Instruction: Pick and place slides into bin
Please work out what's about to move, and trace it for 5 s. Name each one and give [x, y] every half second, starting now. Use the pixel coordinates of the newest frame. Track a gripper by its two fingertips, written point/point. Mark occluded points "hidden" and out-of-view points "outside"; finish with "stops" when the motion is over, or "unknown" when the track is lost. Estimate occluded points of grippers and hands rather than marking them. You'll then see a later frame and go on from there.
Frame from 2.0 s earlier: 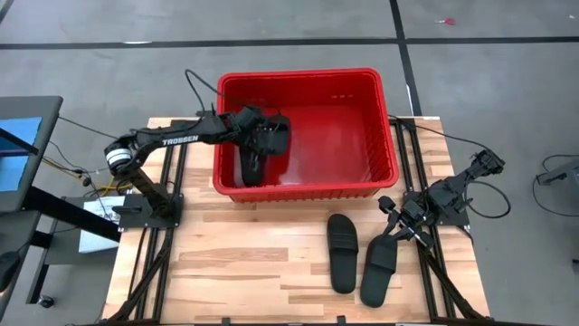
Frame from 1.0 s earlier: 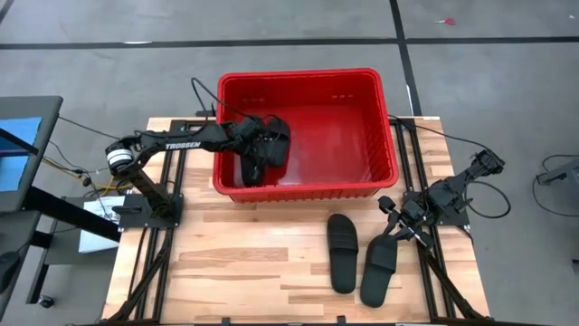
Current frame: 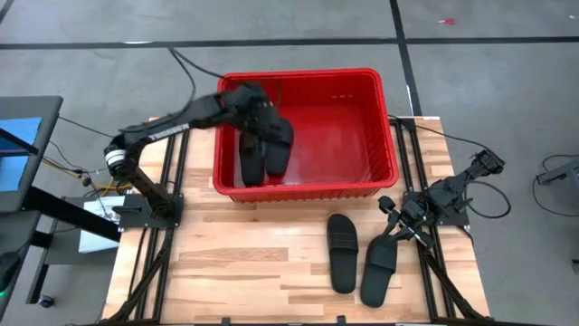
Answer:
robot's left gripper: [280, 129]/[280, 136] [254, 133]/[253, 140] [235, 172]/[233, 178] [234, 198]/[231, 205] [234, 203]/[232, 209] [226, 207]/[223, 213] [216, 217]/[211, 222] stops
robot's right gripper: [384, 242]/[380, 239] [384, 242]/[380, 239] [384, 242]/[380, 239] [384, 242]/[380, 239] [383, 242]/[380, 239] [388, 234]/[384, 231] [394, 204]/[390, 202] [384, 220]/[381, 217] [384, 256]/[382, 253] [370, 279]/[368, 275] [353, 290]/[351, 286]

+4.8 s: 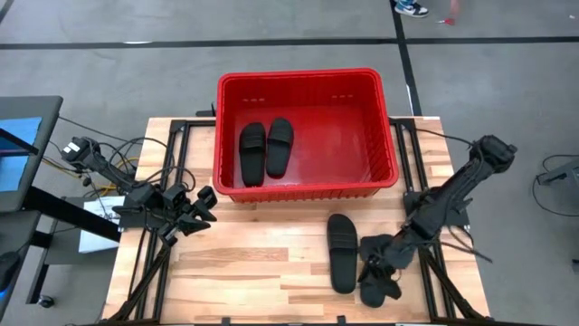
black slide sandal: [379, 270] [379, 270] [379, 270] [379, 270] [379, 270] [380, 271] [380, 272] [381, 273] [375, 268] [356, 251] [338, 235]
robot's right gripper: [359, 286]/[358, 282] [345, 294]/[344, 290] [354, 299]/[351, 291] [381, 298]/[381, 290] [383, 297]/[385, 290] [371, 314]/[372, 306] [366, 312]/[367, 305] [364, 304]/[364, 303] [361, 306]/[361, 306] [369, 321]/[369, 321] [356, 283]/[356, 283]

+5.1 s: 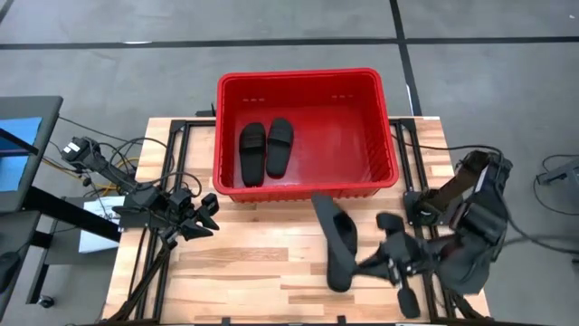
black slide sandal: [335, 232] [327, 170] [320, 108] [310, 103] [311, 109] [312, 112] [313, 119] [312, 132] [312, 138] [313, 142] [313, 143]
robot's left gripper: [218, 229]/[212, 234] [213, 223]/[207, 228] [188, 191]/[181, 196] [167, 163]/[162, 169] [179, 131]/[181, 136] [179, 124]/[183, 128] [187, 125]/[190, 130] [197, 151]/[198, 157] stops
robot's right gripper: [354, 270]/[354, 270] [331, 199]/[331, 199] [328, 132]/[328, 132] [319, 125]/[319, 125] [319, 127]/[319, 127] [324, 126]/[324, 126] [321, 129]/[321, 129] [318, 142]/[318, 142] [315, 152]/[315, 152] [315, 158]/[314, 155] [315, 157]/[315, 153]

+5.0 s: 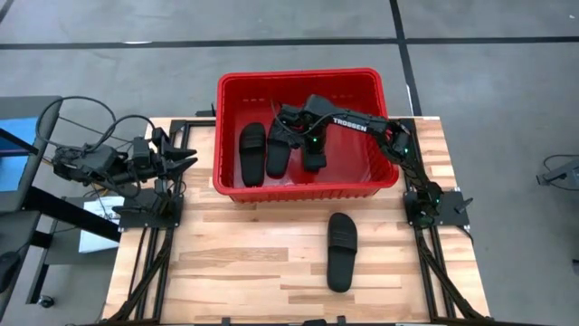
robot's left gripper: [198, 152]/[199, 158] [198, 152]/[199, 158] [198, 152]/[199, 158] [198, 152]/[199, 158] [199, 155]/[199, 161] [199, 159]/[199, 165] [199, 161]/[199, 167] [199, 169]/[198, 175] stops
robot's right gripper: [315, 157]/[315, 153] [319, 147]/[318, 142] [336, 125]/[337, 119] [351, 158]/[352, 151] [347, 215]/[347, 208] [333, 267]/[334, 263] [344, 279]/[345, 274] [341, 283]/[343, 279] [340, 290]/[341, 285] [336, 288]/[336, 283] [336, 286]/[336, 274]

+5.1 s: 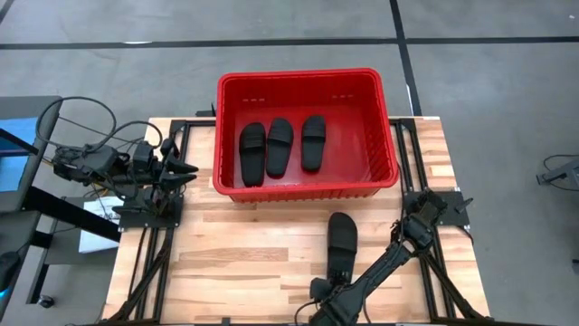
black slide sandal: [342, 252] [342, 252] [342, 252] [342, 252] [342, 252] [342, 252] [342, 252] [342, 252] [346, 259] [337, 267] [303, 233]
robot's left gripper: [199, 170]/[198, 176] [199, 171]/[197, 177] [200, 176]/[198, 182] [200, 178]/[197, 184] [200, 179]/[198, 185] stops
robot's right gripper: [335, 285]/[336, 273] [332, 280]/[333, 274] [336, 287]/[336, 287] [337, 291]/[337, 291] [341, 297]/[341, 296] [335, 297]/[337, 283] [336, 293]/[337, 281] [335, 286]/[335, 285] [345, 294]/[345, 294] [346, 299]/[346, 299] [325, 269]/[325, 269]

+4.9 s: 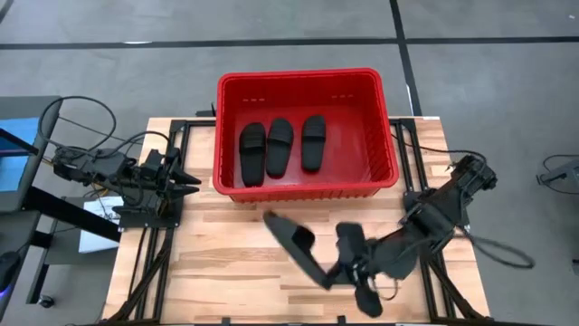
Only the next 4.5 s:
black slide sandal: [297, 248] [327, 174] [342, 126] [342, 106] [340, 119] [341, 132] [341, 136] [342, 141] stops
robot's left gripper: [202, 183]/[200, 189] [202, 183]/[200, 189] [203, 183]/[201, 189] [204, 177]/[203, 183] [204, 172]/[204, 178] stops
robot's right gripper: [324, 284]/[324, 283] [340, 214]/[340, 214] [348, 163]/[348, 163] [345, 135]/[345, 135] [339, 137]/[339, 137] [344, 149]/[344, 149] [344, 157]/[344, 157] [342, 157]/[342, 156] [341, 160]/[341, 157] [341, 150]/[341, 147]

